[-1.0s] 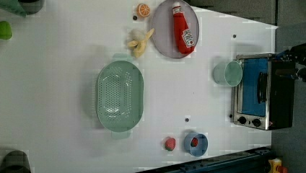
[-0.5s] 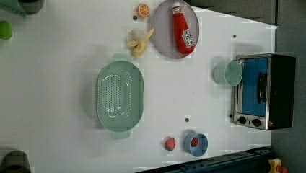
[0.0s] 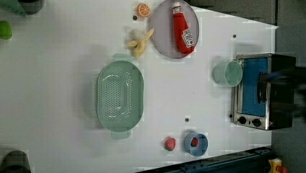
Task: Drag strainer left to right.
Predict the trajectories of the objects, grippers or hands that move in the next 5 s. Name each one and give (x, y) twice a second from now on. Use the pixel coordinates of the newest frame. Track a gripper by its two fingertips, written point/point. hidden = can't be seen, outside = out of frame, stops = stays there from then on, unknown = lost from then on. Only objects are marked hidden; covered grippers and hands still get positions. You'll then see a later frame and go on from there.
green oval strainer: (120, 96) (120, 96) (120, 96) (122, 96) (123, 96) (124, 96) (142, 94) (160, 91) (174, 91) (186, 91) (196, 90)
black two-finger gripper: (260, 79)/(270, 107) (157, 100)/(172, 128) (135, 94)/(143, 121) (126, 88)/(129, 112) (125, 85)/(127, 108) (129, 84)/(131, 107) (145, 83)/(146, 105) (163, 80)/(164, 101) (177, 80)/(179, 100) (187, 80)/(190, 100) (198, 80)/(201, 99)

